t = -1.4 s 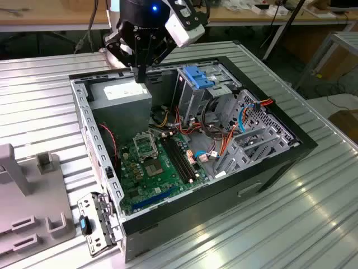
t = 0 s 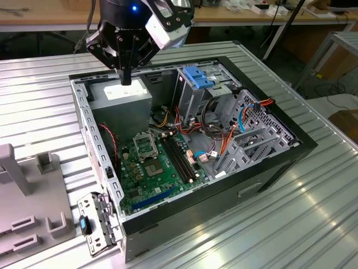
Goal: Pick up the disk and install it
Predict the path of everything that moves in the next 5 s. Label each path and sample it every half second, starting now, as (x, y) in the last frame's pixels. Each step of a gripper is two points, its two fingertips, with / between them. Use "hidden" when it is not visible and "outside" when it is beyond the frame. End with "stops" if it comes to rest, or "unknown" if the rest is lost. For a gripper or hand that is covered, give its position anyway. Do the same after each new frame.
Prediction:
gripper: (129, 83)/(129, 83) (122, 84)/(122, 84) (116, 85)/(115, 85) (110, 86)/(109, 86) (106, 87)/(105, 87) (100, 88)/(100, 88) (95, 89)/(95, 89) (90, 90)/(89, 90) (85, 91)/(84, 91) (81, 91)/(81, 91) (75, 92)/(75, 92)

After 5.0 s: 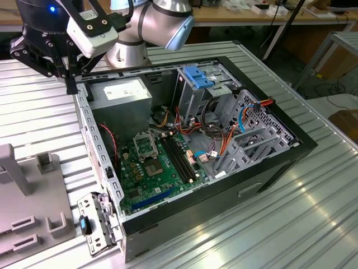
gripper: (75, 92)/(75, 92) (70, 93)/(69, 93) (65, 94)/(65, 94) (59, 95)/(59, 95) (51, 97)/(50, 97) (43, 98)/(43, 98) (35, 100)/(34, 100) (28, 101)/(27, 101) (23, 102)/(22, 102) (19, 103)/(18, 103) (14, 104)/(13, 104)

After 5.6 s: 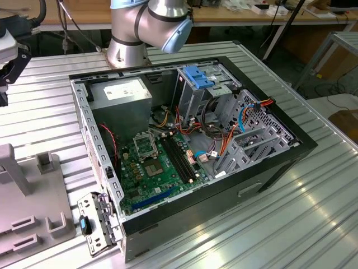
gripper: (6, 105)/(5, 105) outside outside outside outside outside outside outside outside outside outside

